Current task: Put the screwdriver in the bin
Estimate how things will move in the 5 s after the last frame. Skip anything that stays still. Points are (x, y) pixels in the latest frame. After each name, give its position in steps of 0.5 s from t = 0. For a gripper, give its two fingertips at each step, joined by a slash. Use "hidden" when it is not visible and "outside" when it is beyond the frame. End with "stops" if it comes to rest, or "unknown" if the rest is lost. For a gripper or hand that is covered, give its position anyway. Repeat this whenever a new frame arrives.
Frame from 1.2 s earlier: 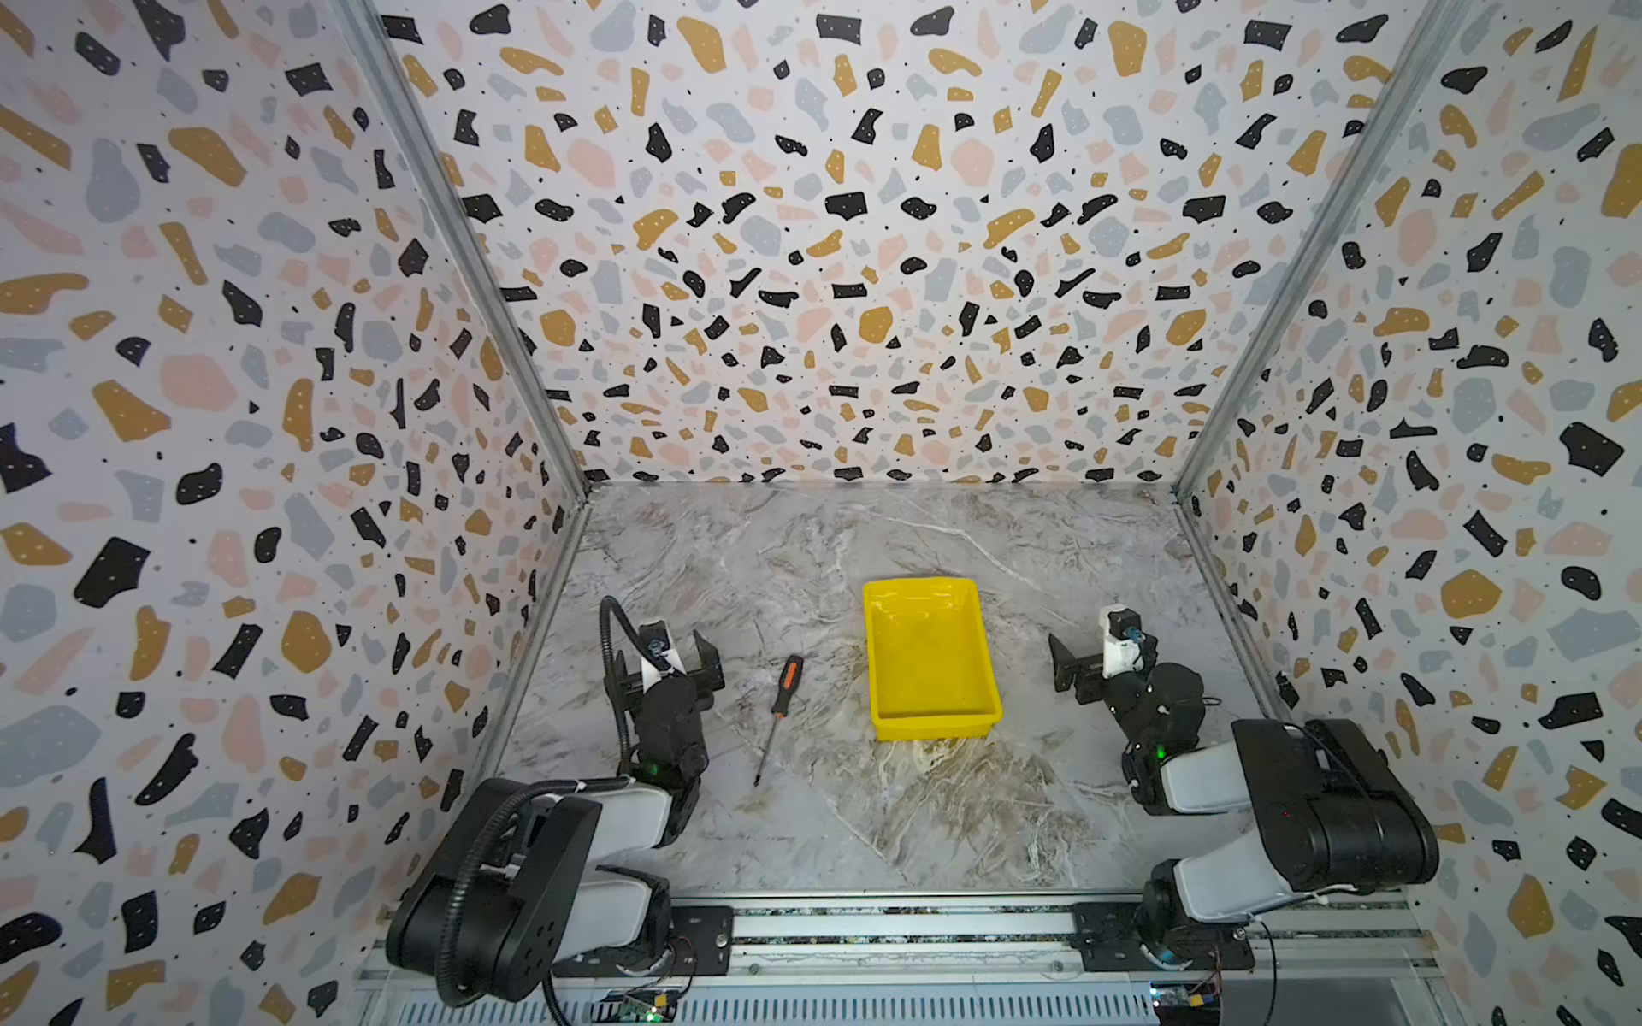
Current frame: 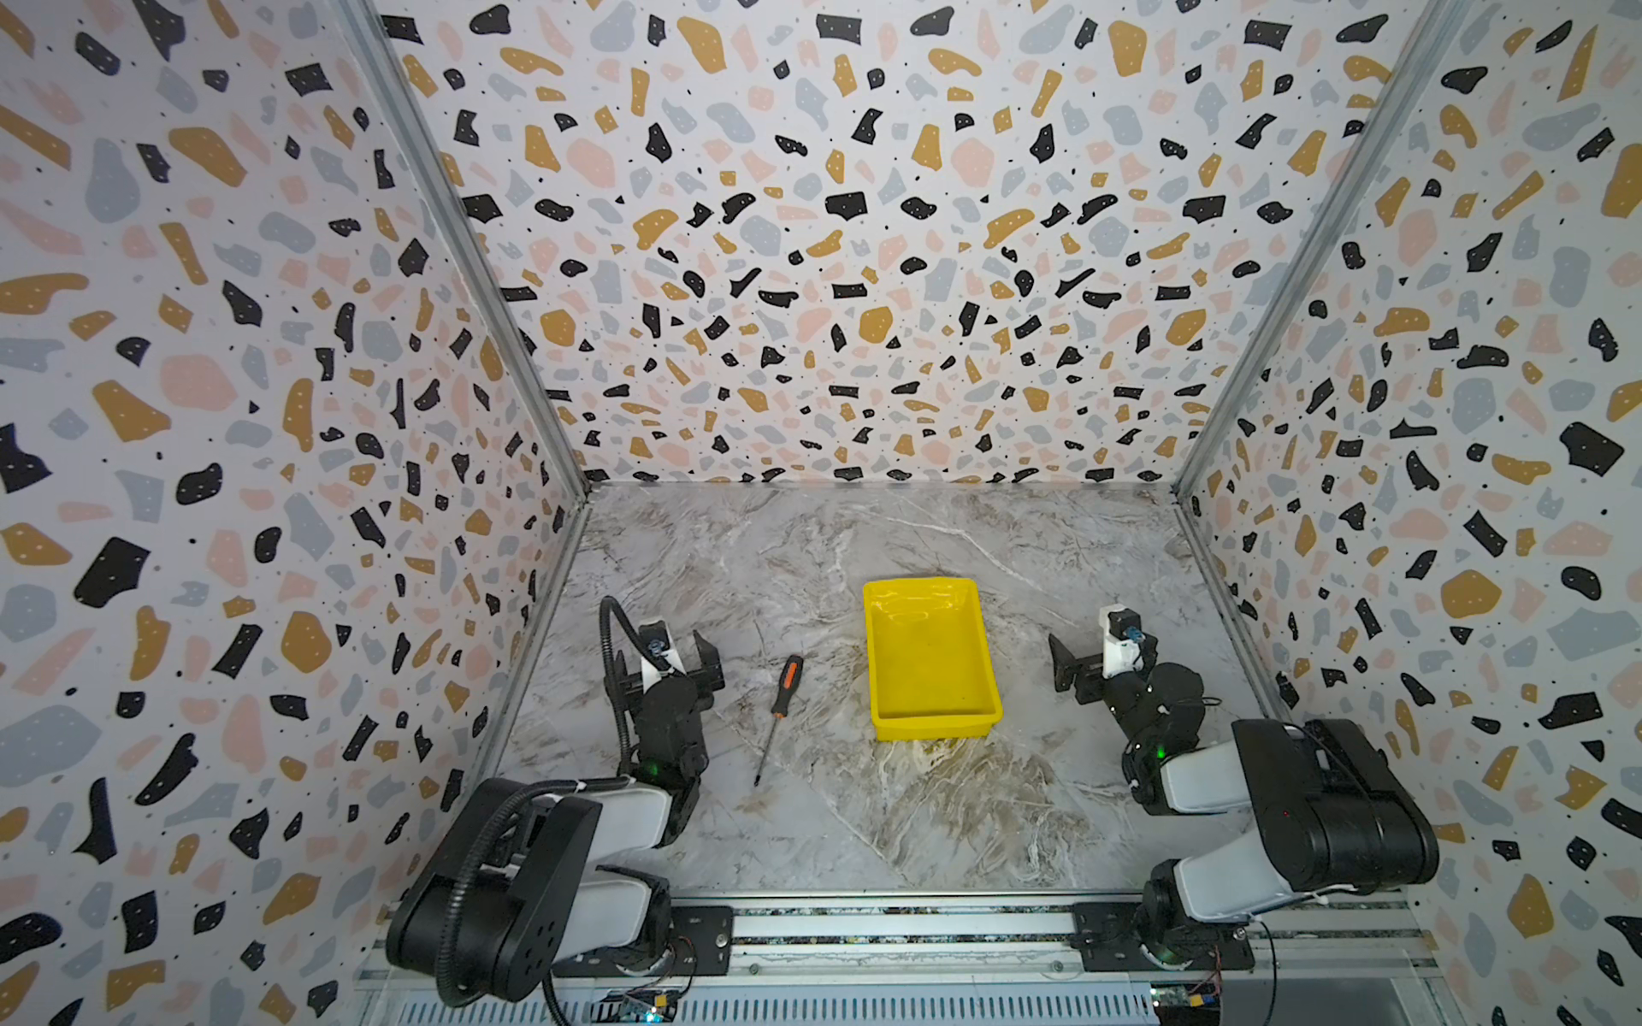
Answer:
left gripper: (618, 652)/(698, 631) (621, 645)/(701, 626) (648, 634)/(717, 619) (652, 654)/(710, 643) (647, 686)/(700, 676) (696, 681)/(760, 672) (733, 682)/(804, 689) (757, 677)/(822, 695) (768, 668)/(826, 686) stops
right gripper: (1049, 636)/(1121, 618) (1049, 642)/(1123, 627) (1065, 620)/(1135, 620) (1072, 638)/(1134, 646) (1066, 686)/(1123, 693) stops

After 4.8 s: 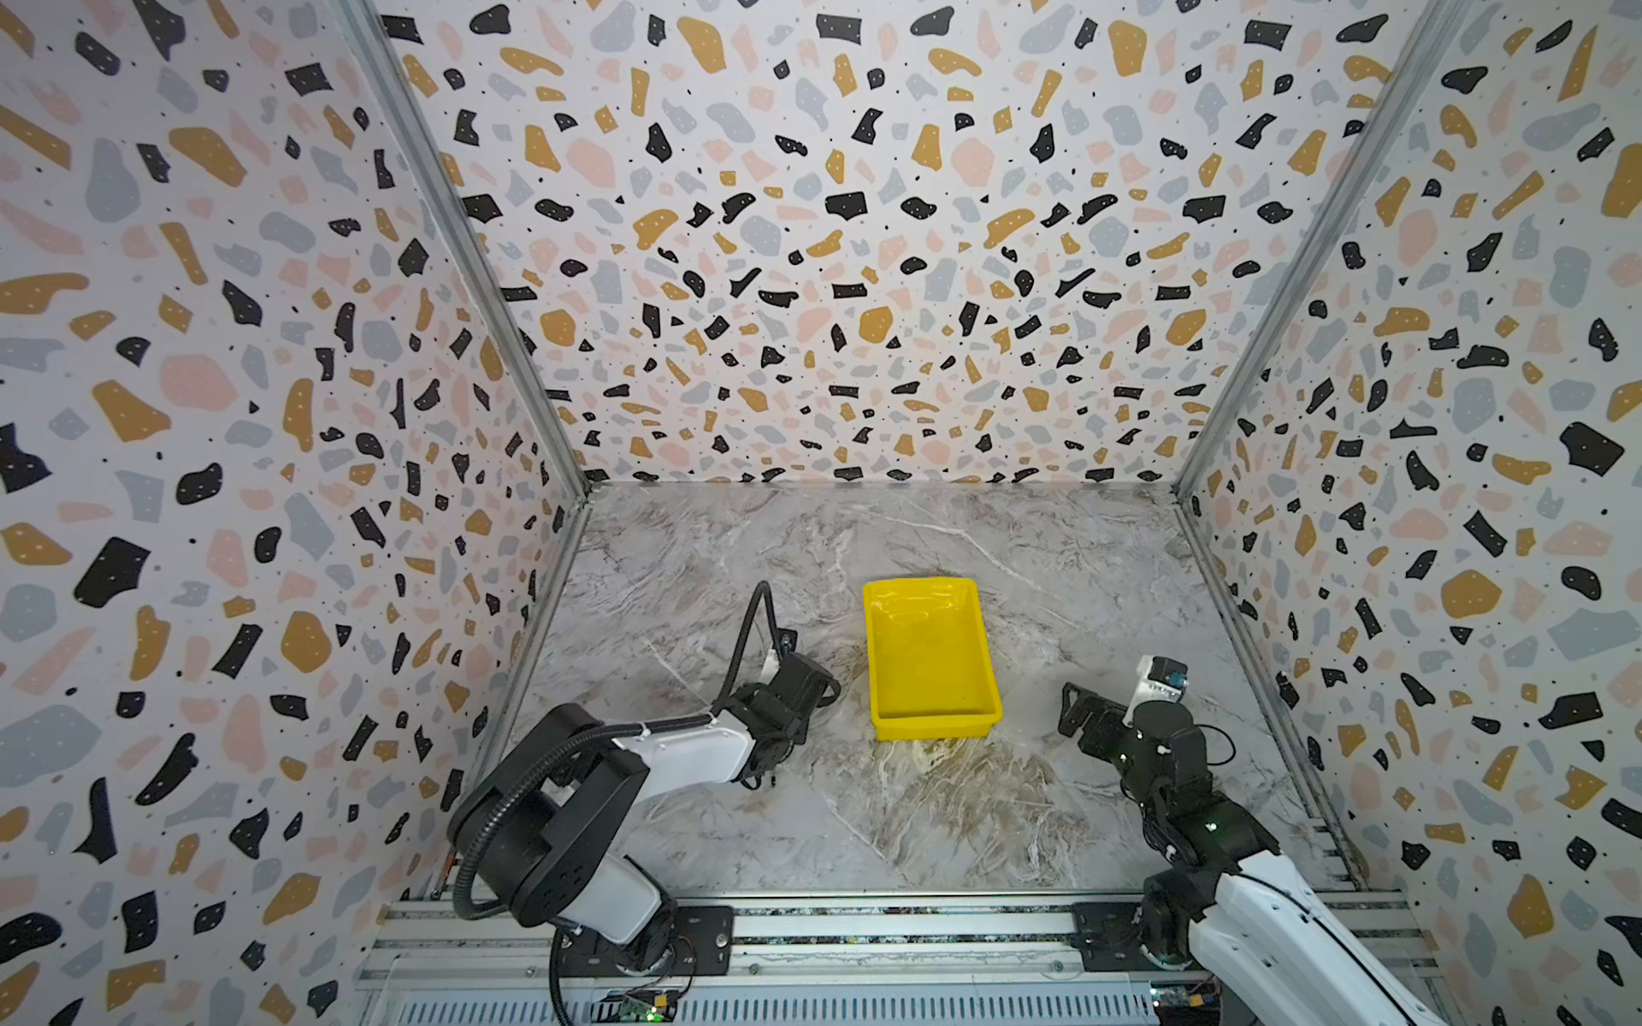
screwdriver with red and black handle: (777, 711) (777, 711) (784, 711) (785, 706) (810, 686) (873, 652) (912, 635) (914, 644) stops
left gripper: (775, 667)/(831, 685) (775, 667)/(826, 685) (784, 672)/(811, 680) (785, 668)/(811, 676) (808, 648)/(833, 656) (864, 615)/(890, 623) (875, 602)/(908, 610) (817, 621)/(870, 628) (759, 639)/(831, 646) (714, 690)/(793, 689) (689, 711)/(771, 699)
right gripper: (1067, 682)/(1124, 693) (1067, 682)/(1124, 693) (1071, 680)/(1127, 693) (1072, 680)/(1129, 693) (1072, 680)/(1129, 693) (1072, 680)/(1129, 693) (1072, 680)/(1129, 693) (1071, 681)/(1129, 694) (1070, 682)/(1129, 695) (1079, 642)/(1145, 651) (1090, 634)/(1161, 640)

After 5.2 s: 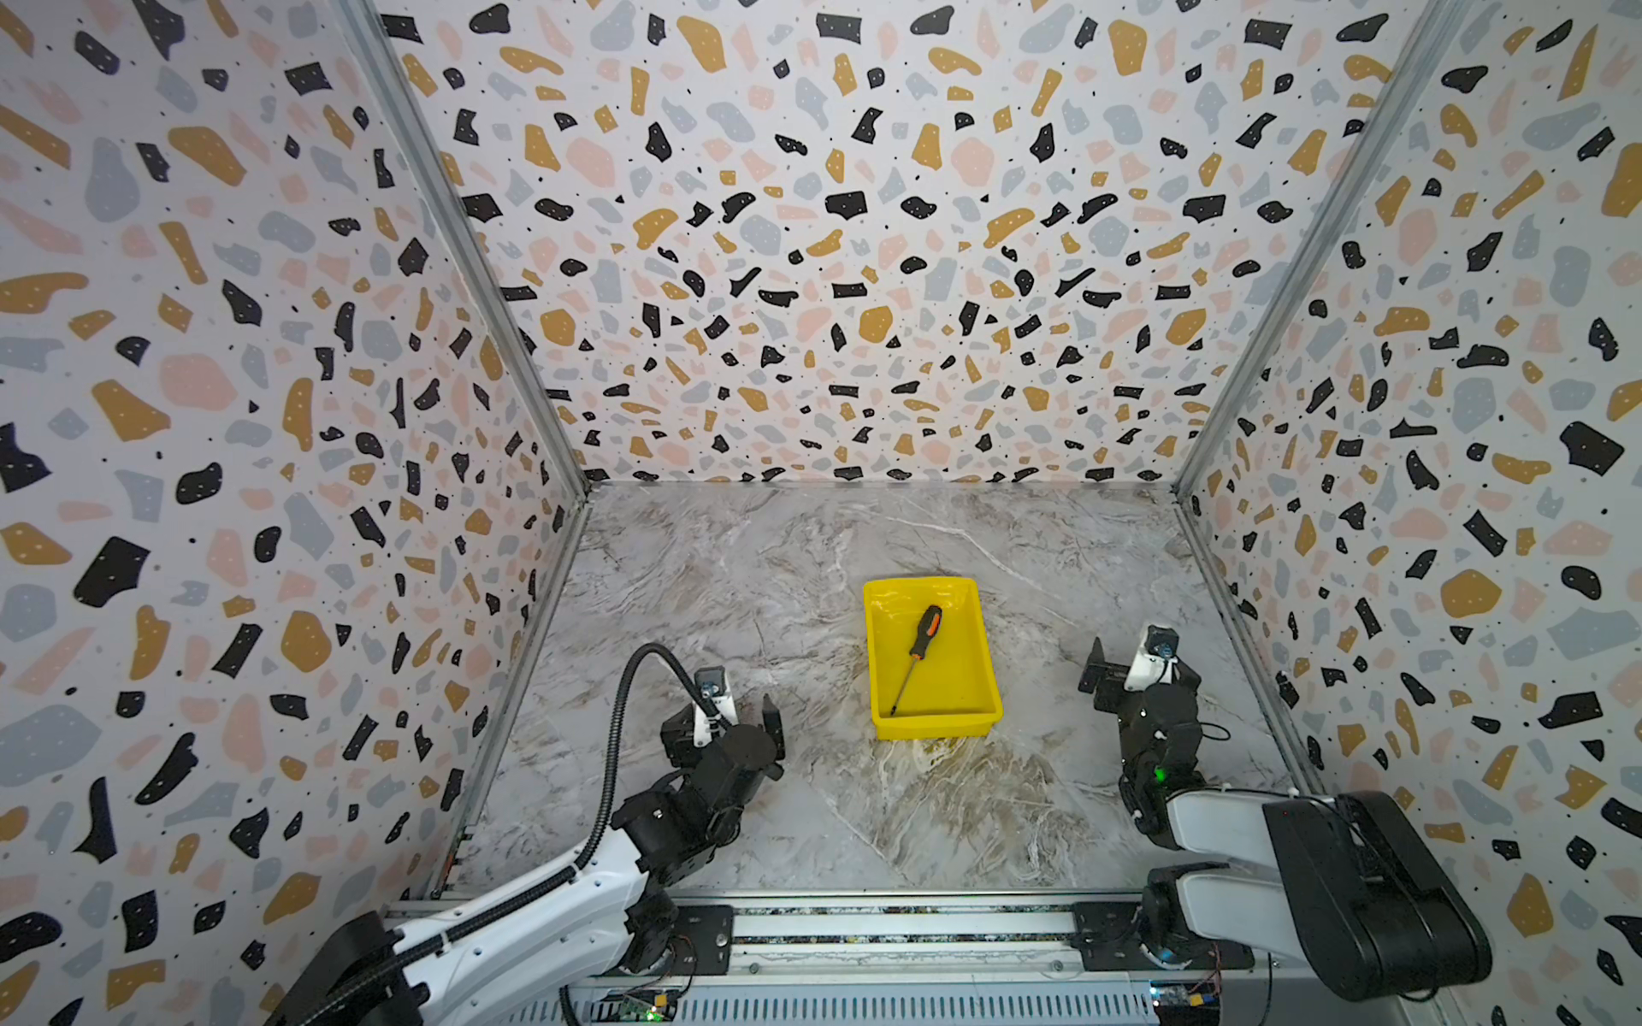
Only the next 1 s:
left gripper: (685, 711)/(767, 695) (643, 683)/(724, 668) (618, 667)/(698, 652)
right gripper: (1096, 639)/(1167, 644) (1076, 631)/(1150, 629) (1065, 626)/(1139, 621)

